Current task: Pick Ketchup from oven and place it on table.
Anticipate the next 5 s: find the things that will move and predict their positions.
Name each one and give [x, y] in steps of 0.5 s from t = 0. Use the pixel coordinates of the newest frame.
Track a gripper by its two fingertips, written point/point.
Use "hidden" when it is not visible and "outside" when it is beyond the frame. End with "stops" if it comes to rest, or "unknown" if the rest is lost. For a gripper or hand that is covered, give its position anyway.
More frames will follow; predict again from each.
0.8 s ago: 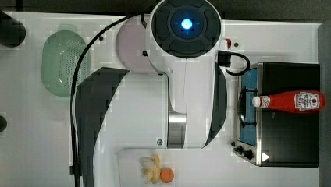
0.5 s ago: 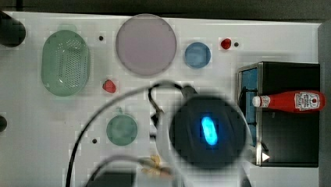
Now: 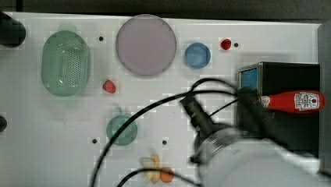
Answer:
red ketchup bottle: [292, 102] [292, 102] [292, 102] [293, 102] [294, 101] [296, 101] [302, 105] [276, 99] [251, 90] hidden hidden
gripper: [214, 147]/[191, 110] [273, 129]/[266, 95] [313, 137]/[314, 107] [310, 116]/[314, 89] [292, 114]/[294, 89] [296, 111]/[299, 93] [301, 114]/[304, 93] [310, 105]/[308, 80] [221, 83]/[208, 58] [164, 102]/[149, 85] [177, 107]/[167, 93]

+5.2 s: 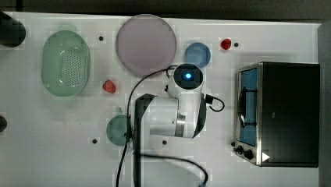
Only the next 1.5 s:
gripper: [183, 114]/[174, 100] [183, 121]/[172, 104] [175, 103]/[160, 83] [182, 82]/[161, 51]

